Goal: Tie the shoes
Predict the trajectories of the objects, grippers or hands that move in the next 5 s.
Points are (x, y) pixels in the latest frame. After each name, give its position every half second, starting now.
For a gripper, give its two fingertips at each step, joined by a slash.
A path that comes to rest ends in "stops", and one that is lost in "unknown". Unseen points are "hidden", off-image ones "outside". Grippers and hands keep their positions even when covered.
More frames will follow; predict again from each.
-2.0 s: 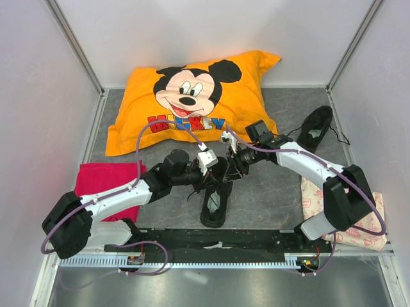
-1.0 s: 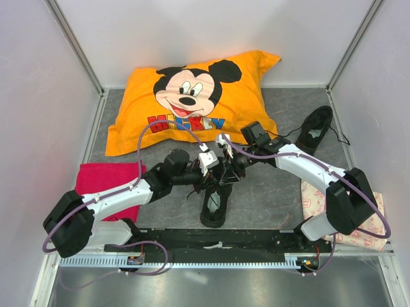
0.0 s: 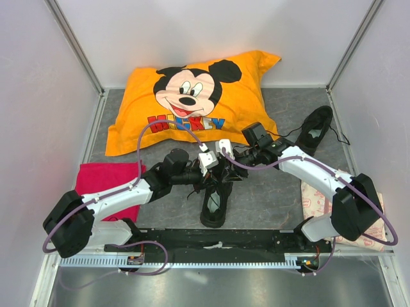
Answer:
robot's left gripper: (219, 182)/(219, 182) (219, 182)/(219, 182) (218, 183)/(218, 183) (218, 183)/(218, 183) (218, 182)/(218, 182) (218, 182)/(218, 182) (215, 179)/(217, 183) (200, 170)/(204, 178) (206, 167)/(211, 174) (212, 169)/(217, 172) (212, 173)/(212, 173)

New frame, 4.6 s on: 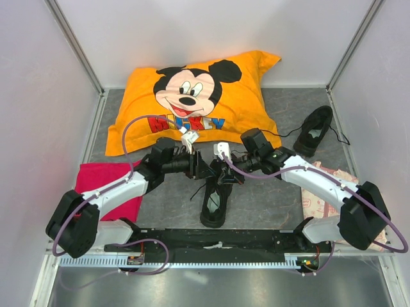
robot's left gripper: (212, 171)/(216, 173) (212, 173)/(212, 173) (207, 171)/(207, 171) (204, 169)/(204, 169) (200, 170)/(200, 170) (199, 171)/(199, 171) (197, 171)/(197, 171) (194, 166)/(199, 173) (197, 174)/(197, 179) (203, 176)/(203, 180) (203, 174)/(203, 178)
robot's right gripper: (218, 182)/(218, 182) (220, 183)/(220, 183) (226, 187)/(226, 187) (234, 190)/(234, 190) (239, 193)/(239, 193) (242, 193)/(242, 193) (244, 194)/(244, 194) (239, 195)/(239, 188) (235, 192)/(237, 183) (229, 186)/(231, 183) (226, 188)/(228, 183)

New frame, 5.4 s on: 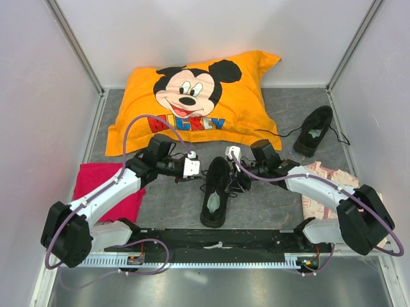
robot's left gripper: (204, 173)/(203, 177) (204, 173)/(203, 177) (208, 179)/(207, 184) (209, 181)/(208, 183) (200, 181)/(200, 181) (187, 183)/(187, 183) (179, 191)/(179, 191) (187, 177)/(188, 187) (197, 162)/(199, 178) (212, 167)/(207, 183) (212, 170)/(207, 181)
robot's right gripper: (225, 190)/(226, 185) (224, 190)/(224, 190) (225, 188)/(225, 188) (225, 187)/(225, 187) (226, 187)/(226, 187) (227, 185)/(227, 185) (226, 183)/(226, 183) (224, 180)/(224, 180) stops

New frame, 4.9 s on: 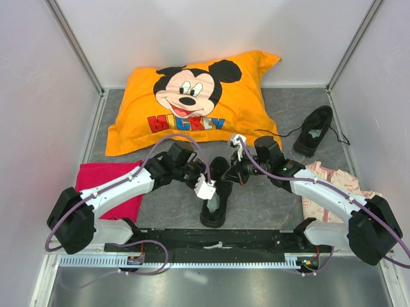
robot's left gripper: (212, 170)/(207, 181) (210, 168)/(204, 181) (211, 164)/(207, 175) (210, 172)/(210, 174) (204, 179)/(204, 179) (199, 176)/(199, 176) (199, 178)/(199, 178) (198, 179)/(198, 179) (197, 179)/(197, 179) (195, 180)/(195, 180) (194, 183)/(194, 183)
robot's right gripper: (222, 178)/(222, 178) (222, 178)/(222, 178) (222, 178)/(222, 178) (222, 178)/(222, 178) (230, 182)/(230, 182) (234, 182)/(234, 182) (237, 180)/(237, 180) (238, 180)/(238, 180) (238, 180)/(238, 180) (242, 182)/(242, 182) (253, 189)/(253, 189)

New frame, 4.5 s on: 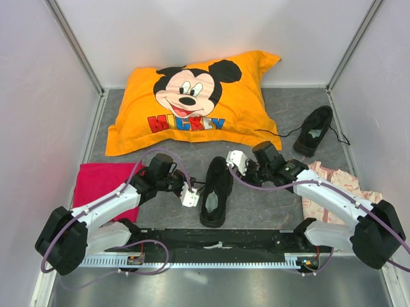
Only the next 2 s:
robot's left gripper: (195, 180)/(195, 180) (194, 183)/(194, 183) (199, 173)/(197, 188) (181, 133)/(193, 149) (160, 164)/(177, 169)
robot's right gripper: (242, 182)/(242, 182) (253, 189)/(253, 189) (242, 185)/(251, 166) (247, 148)/(263, 137) (262, 165)/(281, 163)

